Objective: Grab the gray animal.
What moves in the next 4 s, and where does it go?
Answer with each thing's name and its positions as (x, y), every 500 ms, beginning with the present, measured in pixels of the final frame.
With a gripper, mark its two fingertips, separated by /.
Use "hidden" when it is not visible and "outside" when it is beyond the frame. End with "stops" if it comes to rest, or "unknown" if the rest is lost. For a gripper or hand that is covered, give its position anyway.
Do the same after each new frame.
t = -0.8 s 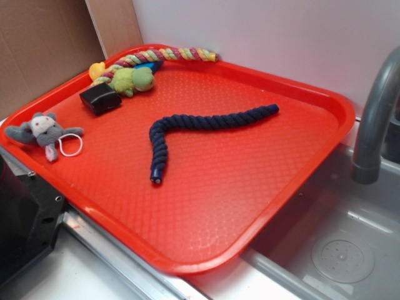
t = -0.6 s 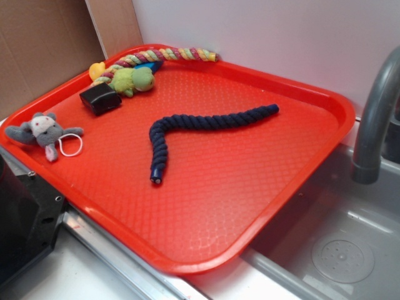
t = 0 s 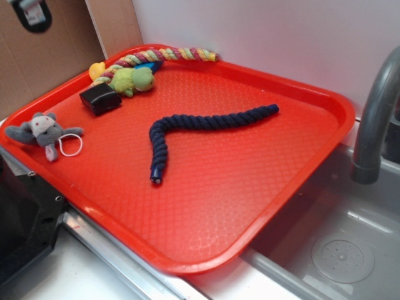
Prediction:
gray plush mouse: (42, 133) (43, 133) (45, 133) (47, 133) (45, 134) (70, 70) (76, 16) (68, 18) (62, 19)
black robot gripper: (39, 31)/(38, 11) (41, 98)/(47, 69) (43, 133)/(50, 101) (45, 161)/(53, 127) (49, 157)/(51, 134) (78, 89)/(75, 70) (100, 22)/(89, 11) (98, 23)/(81, 15) (97, 23)/(76, 17)

